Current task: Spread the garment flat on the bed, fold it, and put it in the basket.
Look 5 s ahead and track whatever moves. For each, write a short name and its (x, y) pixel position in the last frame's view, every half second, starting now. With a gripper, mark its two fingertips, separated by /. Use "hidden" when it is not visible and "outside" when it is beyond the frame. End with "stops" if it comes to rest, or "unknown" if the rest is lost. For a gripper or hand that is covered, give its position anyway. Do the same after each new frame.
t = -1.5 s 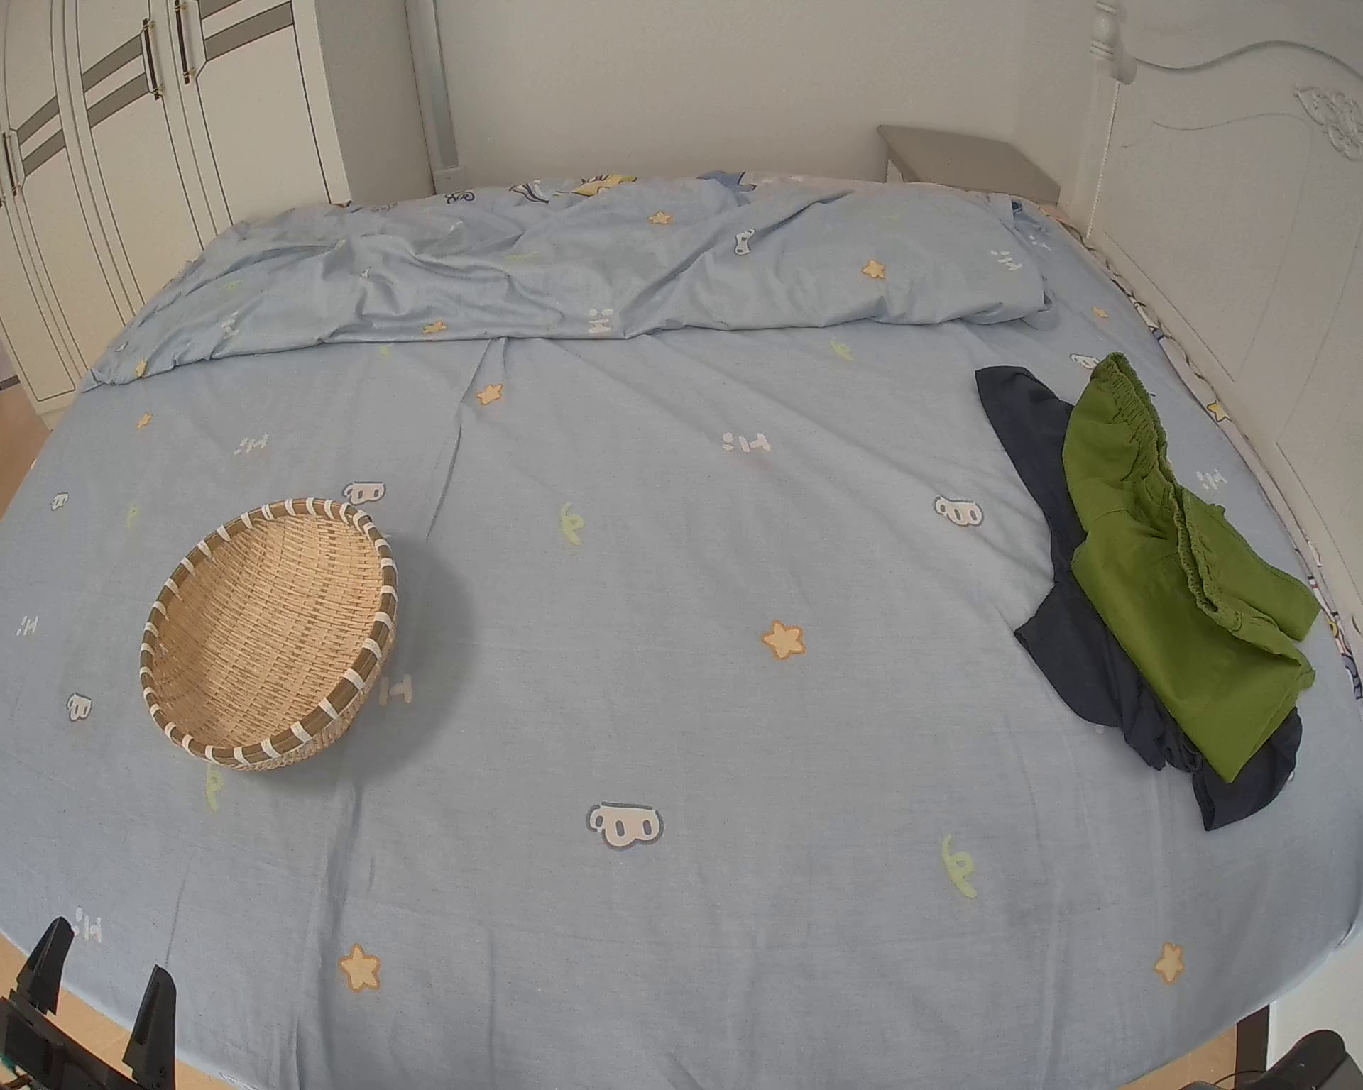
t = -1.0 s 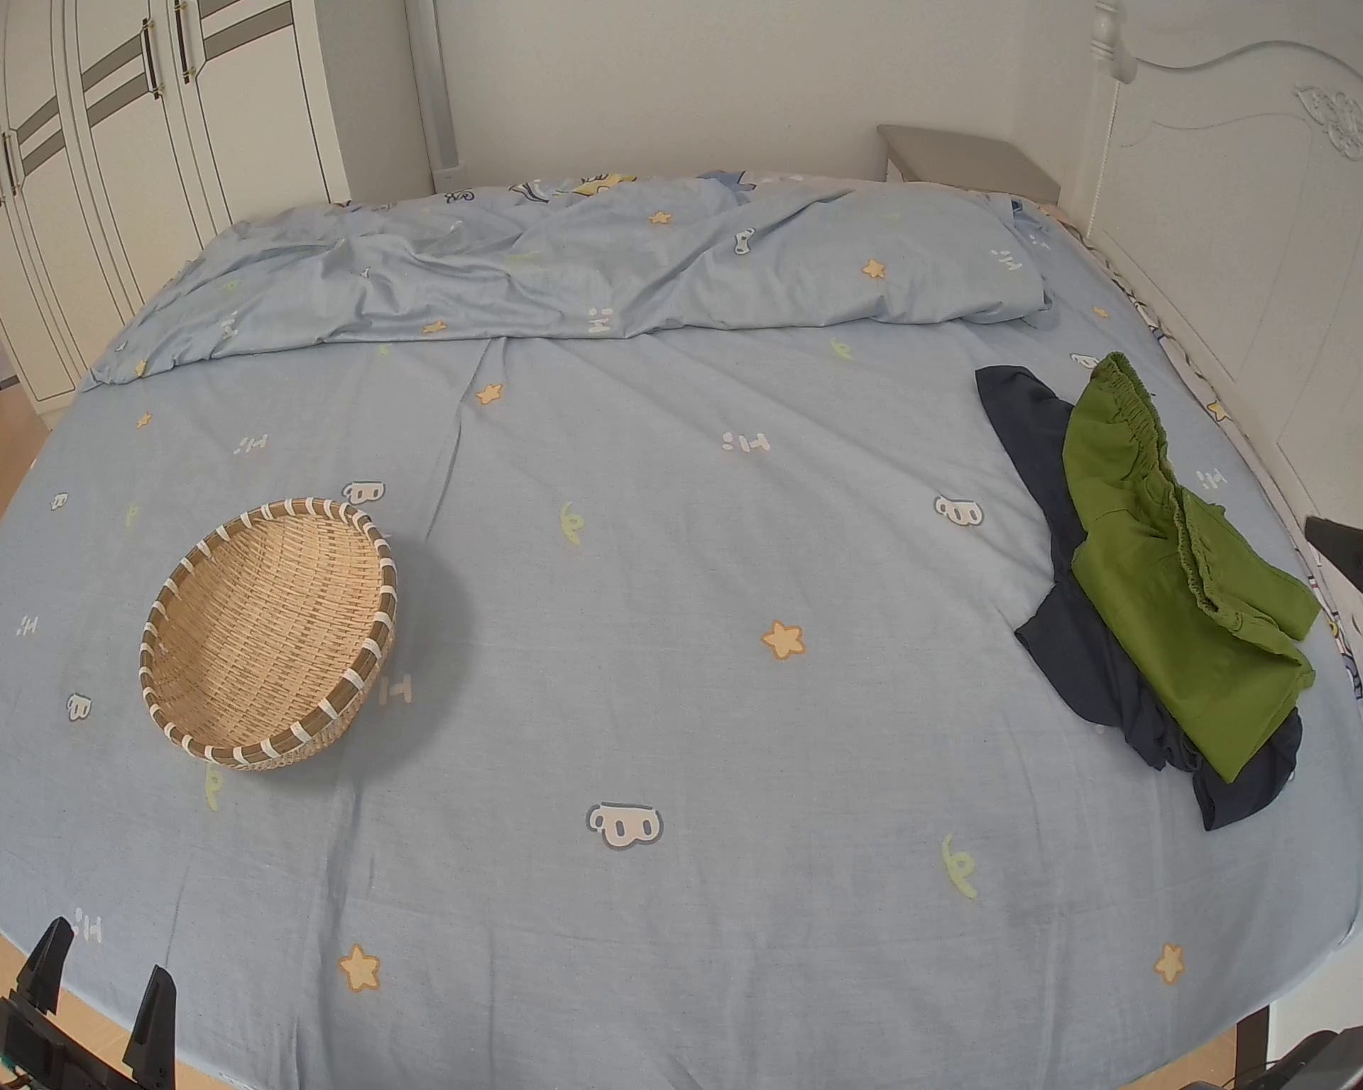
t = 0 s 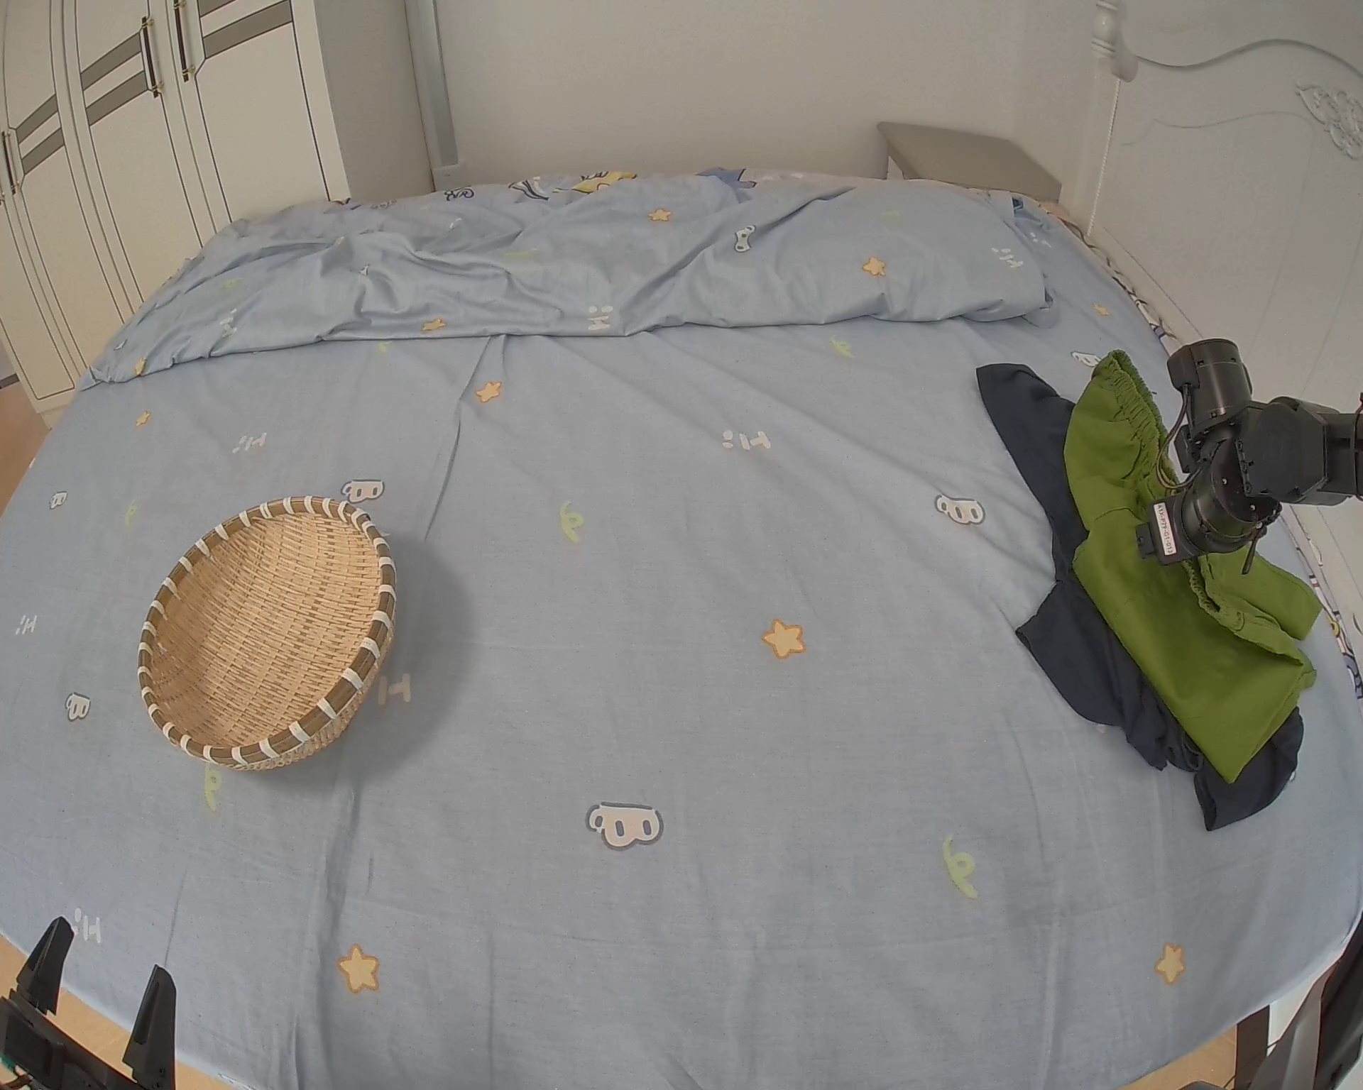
green drawstring shorts: (1184, 575) (1184, 575) (1184, 575) (1178, 573) (1146, 566) (1022, 688) (899, 809) (885, 788) (877, 775) stops
robot's left gripper: (61, 914)/(155, 965) (61, 914)/(155, 965) (61, 914)/(155, 965) (61, 914)/(155, 965) (61, 914)/(155, 965) (61, 914)/(155, 965) (61, 914)/(155, 965) (61, 914)/(155, 965) (62, 914)/(157, 967) outside/(31, 877) (205, 780)/(259, 800)
robot's right gripper: (1140, 553)/(1223, 527) (1153, 567)/(1234, 540) (1193, 554)/(1202, 551) (1171, 526)/(1181, 524) (1024, 507)/(1038, 508) (708, 601)/(729, 600) (591, 837)/(632, 826) (587, 838)/(753, 796) (909, 428)/(1043, 500) (1103, 436)/(1172, 518) (1140, 492)/(1189, 555)

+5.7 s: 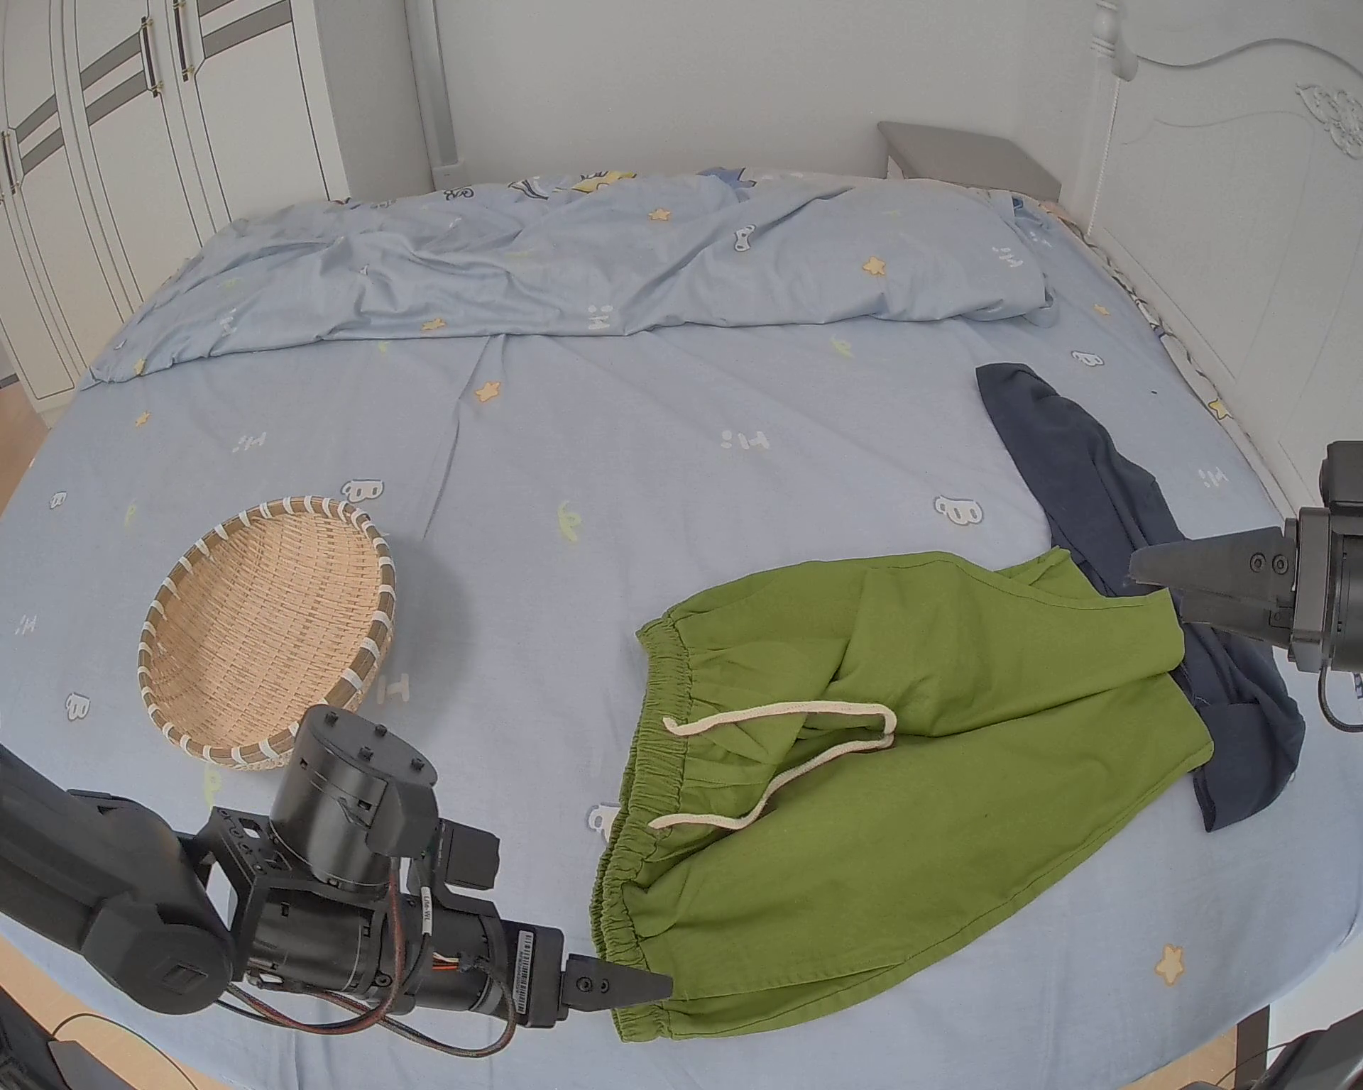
green drawstring shorts: (877, 775) (877, 775) (878, 776) (856, 776) (783, 787) (727, 806) (724, 807) stops
robot's left gripper: (552, 956)/(663, 977) (581, 944)/(691, 960) (612, 960)/(705, 967) (623, 946)/(635, 945) (437, 899)/(445, 895) (377, 906)/(382, 901) stops
robot's right gripper: (1130, 567)/(1178, 605) (1116, 572)/(1167, 609) (1111, 573)/(1163, 609) (1109, 575)/(1161, 611) (1097, 654)/(1150, 678) (1054, 841)/(1118, 825) (1046, 897)/(1101, 880) (1017, 913)/(1069, 901) (1000, 922)/(1052, 911) (1020, 912)/(1028, 910) (1045, 926)/(1049, 925)

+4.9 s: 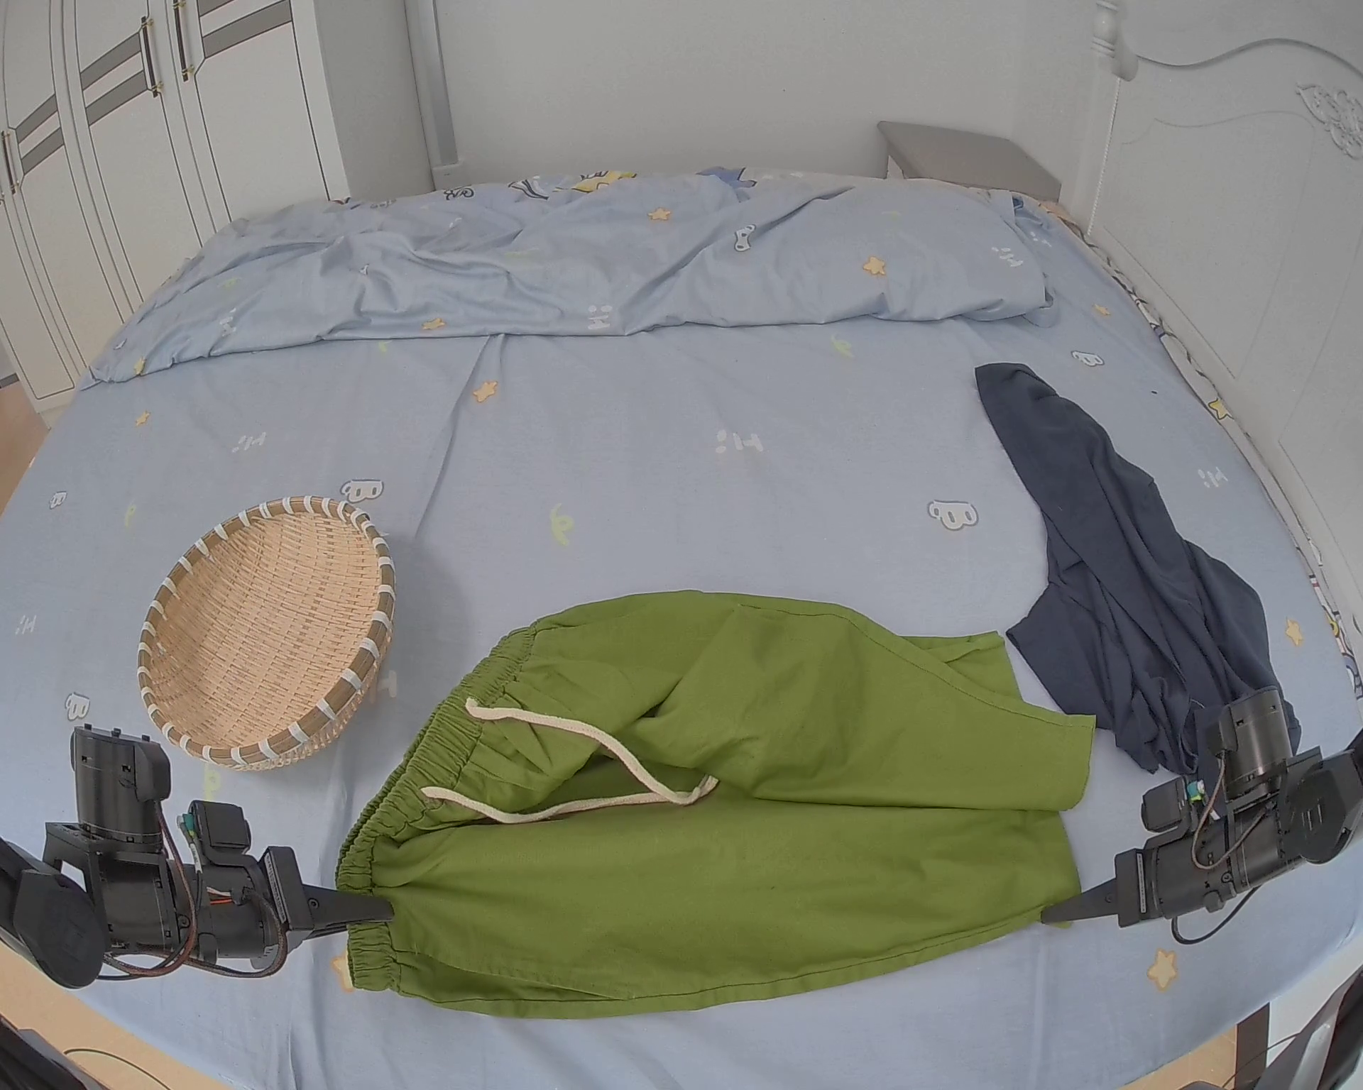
green drawstring shorts: (726, 809) (724, 846) (724, 862) stops
robot's left gripper: (375, 903)/(381, 898) (375, 947)/(381, 946) (368, 958)/(375, 955) (361, 948)/(368, 946) (366, 954)/(373, 952) (338, 958)/(400, 938) (301, 879)/(361, 856) (360, 666)/(426, 599) (467, 606)/(541, 534) (484, 659)/(558, 597) (481, 707)/(559, 653)
robot's right gripper: (1038, 916)/(1042, 916) (1065, 988)/(1069, 987) (1074, 996)/(1078, 995) (1069, 1018)/(1074, 1017) (1059, 1029)/(1064, 1028) (1032, 1032)/(1088, 1014) (1057, 965)/(1110, 943) (1091, 783)/(1141, 764) (1086, 729)/(1137, 706) stops

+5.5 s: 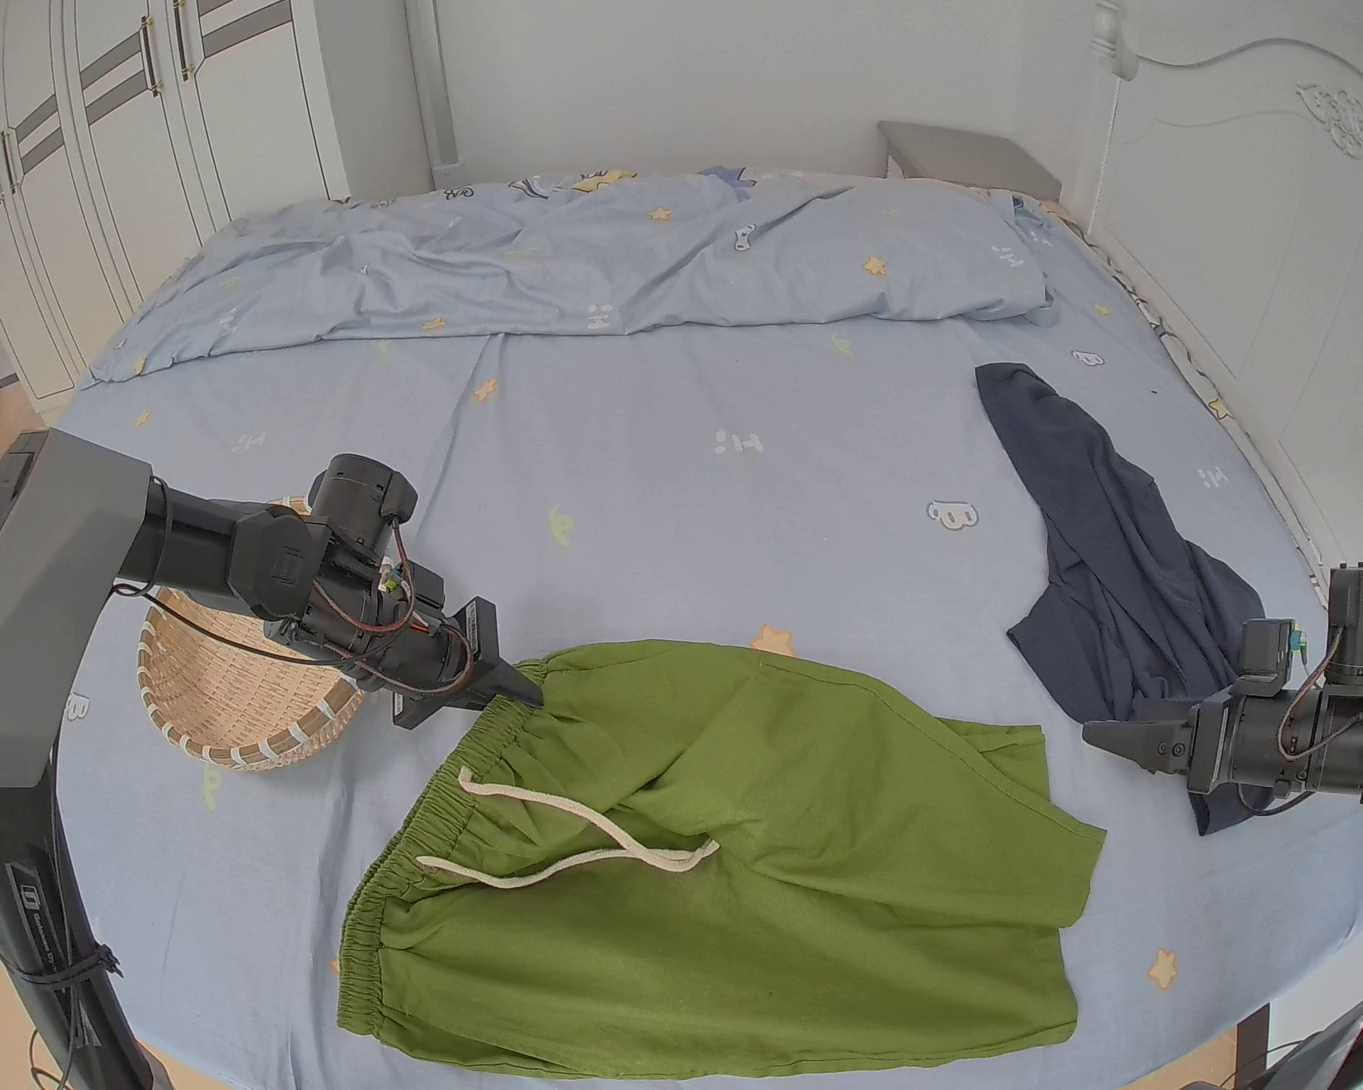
green drawstring shorts: (720, 871) (711, 862) (705, 856) (705, 856) (705, 856) (705, 856) (706, 855) (717, 840) (724, 805) (720, 777) (712, 761)
robot's left gripper: (521, 698)/(534, 690) (512, 665)/(520, 660) (505, 639)/(513, 633) (504, 640)/(511, 634) (502, 640)/(510, 634) (502, 640)/(510, 634) (499, 639)/(507, 633) (483, 638)/(492, 633) (466, 607)/(474, 603) (445, 598)/(453, 594) (427, 575)/(435, 571)
robot's right gripper: (1080, 733)/(1134, 709) (1083, 732)/(1138, 709) (1096, 812)/(1151, 794) (1073, 869)/(1127, 855) (1041, 859)/(1092, 849) (1041, 849)/(1069, 845) (1060, 826)/(1063, 826) (1077, 685)/(1080, 685) (1059, 530)/(1063, 531) (1020, 463)/(1024, 465) (988, 437)/(992, 438)

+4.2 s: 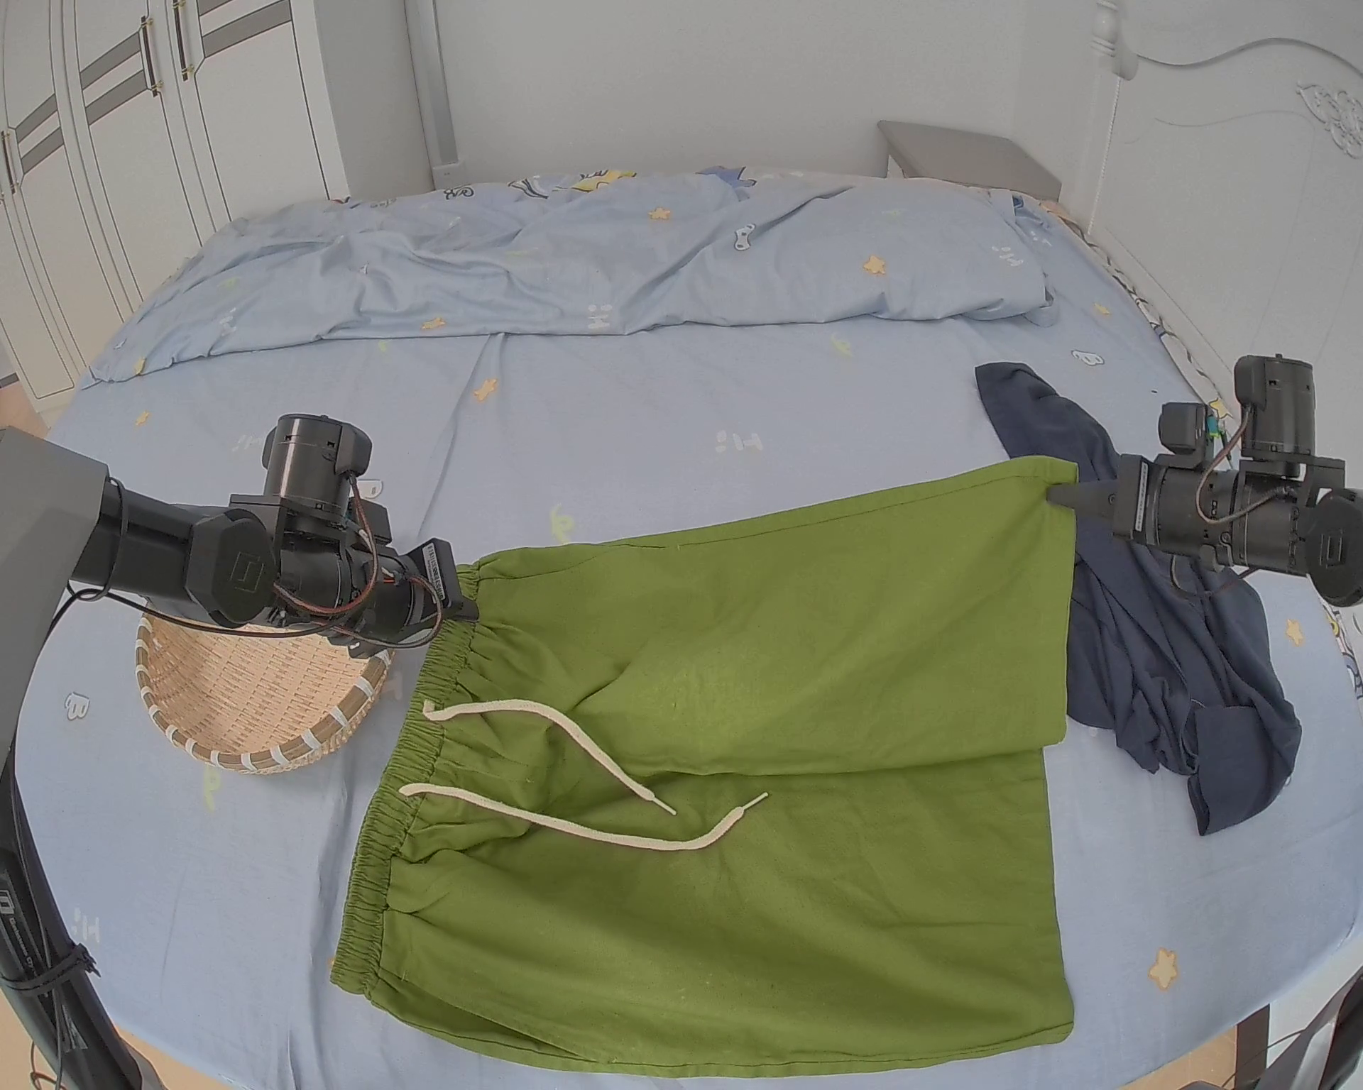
green drawstring shorts: (724, 788) (717, 770) (709, 756) (704, 747) (701, 764) stops
woven wicker basket: (266, 637) (261, 635) (255, 631) (252, 628) (236, 626) (228, 626) stops
robot's left gripper: (458, 609)/(467, 604) (436, 591)/(444, 587) (420, 570)/(428, 566) (404, 551)/(412, 547) (388, 543)/(412, 528) (373, 498)/(453, 450) (353, 611)/(427, 545) (315, 899)/(363, 856) (336, 940)/(391, 913) (349, 956)/(405, 926) (354, 932)/(407, 902)
robot's right gripper: (1044, 495)/(1048, 496) (1006, 453)/(1010, 454) (979, 431)/(983, 432) (962, 430)/(966, 432) (933, 433)/(977, 444) (936, 423)/(1002, 442) (1005, 547)/(1072, 568) (1074, 722)/(1135, 723) (1077, 750)/(1136, 739) stops

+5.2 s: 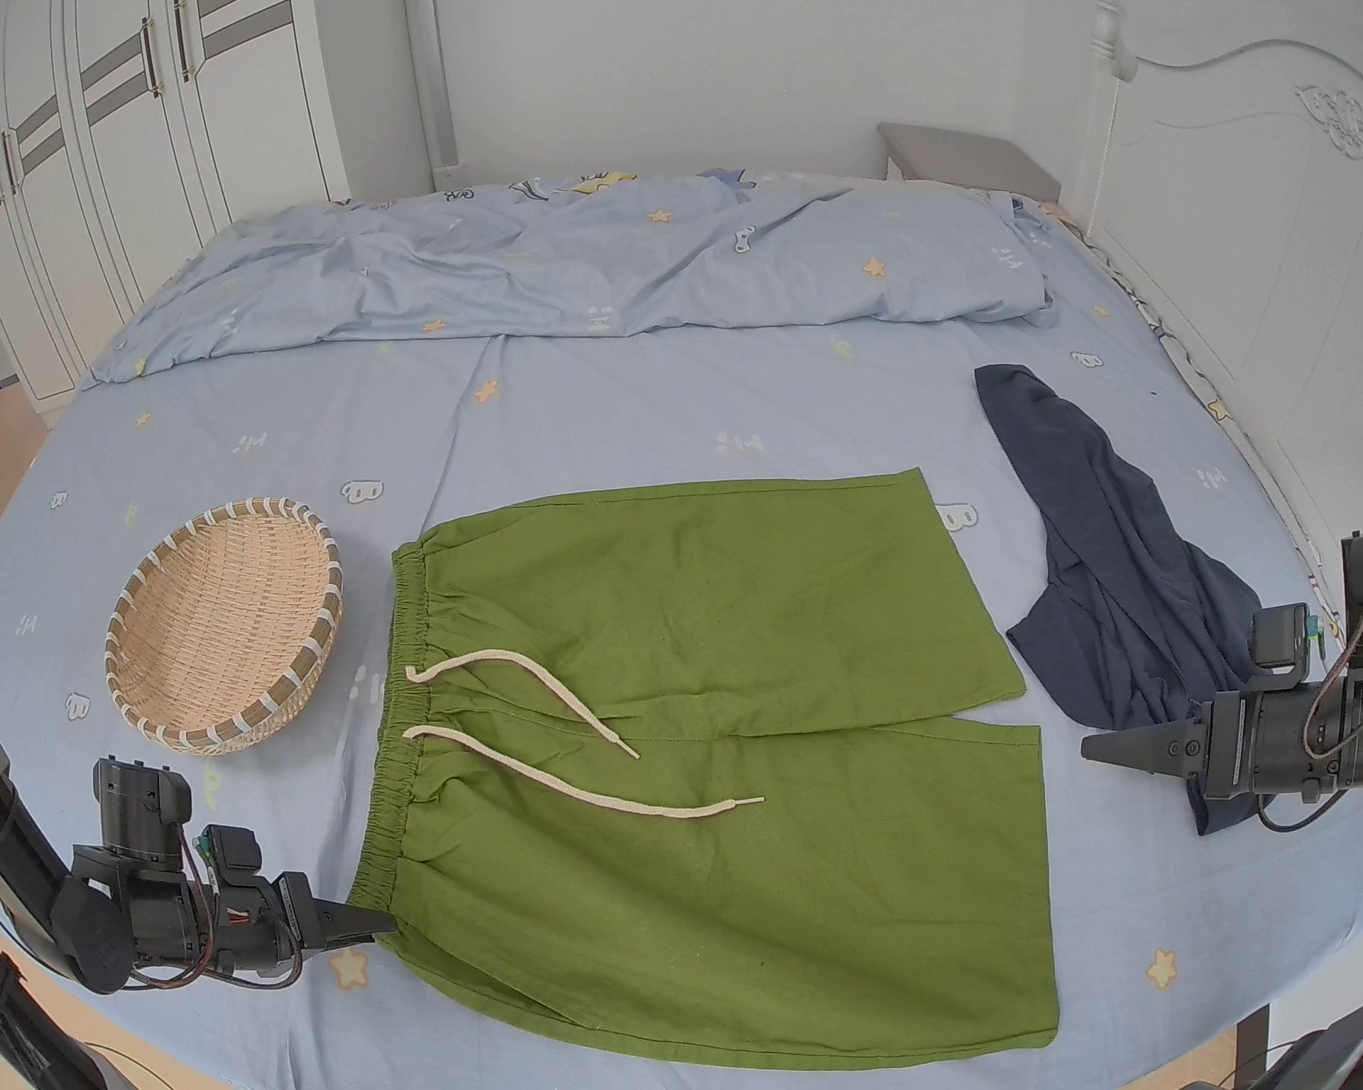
green drawstring shorts: (701, 769) (699, 770) (699, 773) (699, 775) (699, 775) (699, 775) (701, 774) (702, 760) (708, 711) (720, 644) (720, 617)
robot's left gripper: (367, 924)/(388, 913) (363, 919)/(367, 916) (360, 943)/(365, 940) (359, 939)/(365, 937) (358, 938)/(364, 935) (359, 938)/(364, 935) (358, 938)/(363, 935) (353, 897)/(357, 892) (346, 778)/(350, 771) (345, 641)/(350, 633) (359, 581)/(364, 573)
robot's right gripper: (1079, 749)/(1138, 738) (1078, 770)/(1137, 757) (1068, 976)/(1130, 940) (1011, 1015)/(1071, 975) (979, 1073)/(1039, 1031) (972, 1072)/(1029, 1030) (1018, 1055)/(1023, 1051) (1041, 995)/(1046, 991) (1054, 805)/(1059, 802) (1050, 578)/(1055, 578) (1014, 494)/(1019, 496)

